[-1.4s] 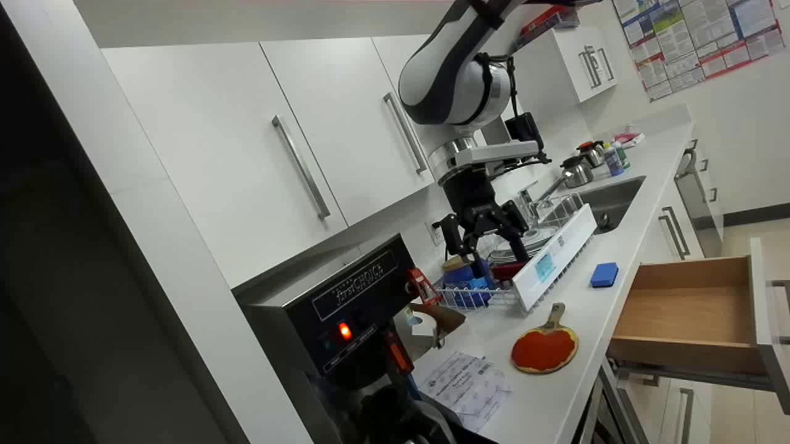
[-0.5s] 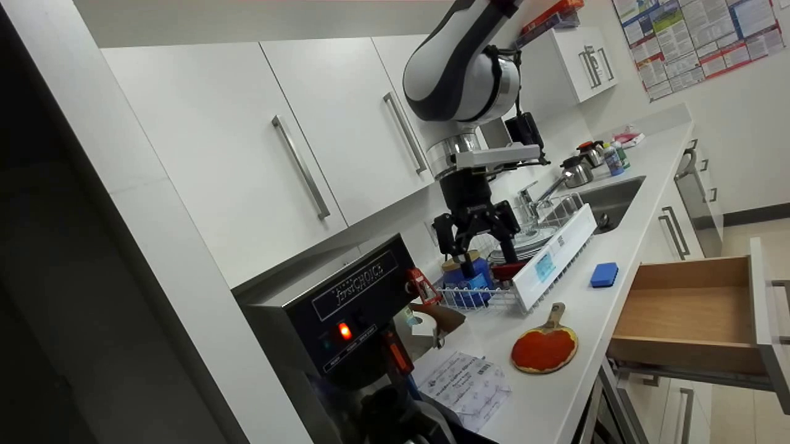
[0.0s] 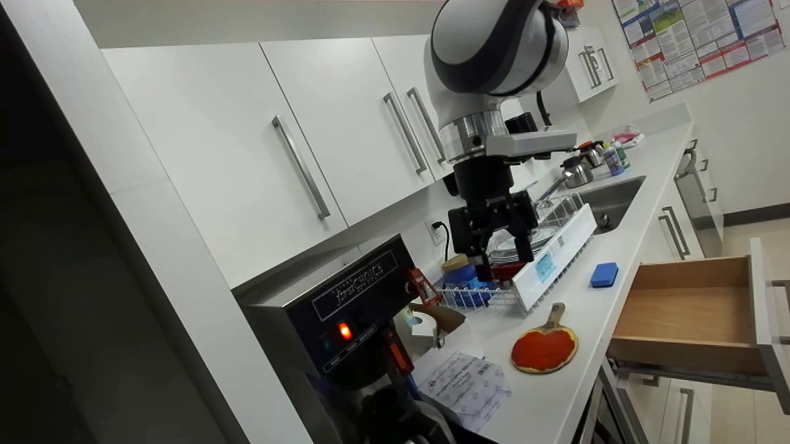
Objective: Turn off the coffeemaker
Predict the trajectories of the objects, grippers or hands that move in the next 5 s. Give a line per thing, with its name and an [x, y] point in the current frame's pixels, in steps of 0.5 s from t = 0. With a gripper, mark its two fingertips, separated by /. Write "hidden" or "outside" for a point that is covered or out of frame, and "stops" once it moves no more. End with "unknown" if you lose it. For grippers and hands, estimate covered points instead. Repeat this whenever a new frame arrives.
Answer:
gripper: [525, 263]/[488, 280] [526, 264]/[489, 282] [526, 264]/[490, 283] [515, 274]/[477, 300] [480, 282]/[429, 313] [428, 313]/[399, 335] [400, 332]/[397, 334] [387, 332]/[387, 332] [373, 336]/[372, 337] [363, 333]/[363, 333] [359, 339]/[358, 339]

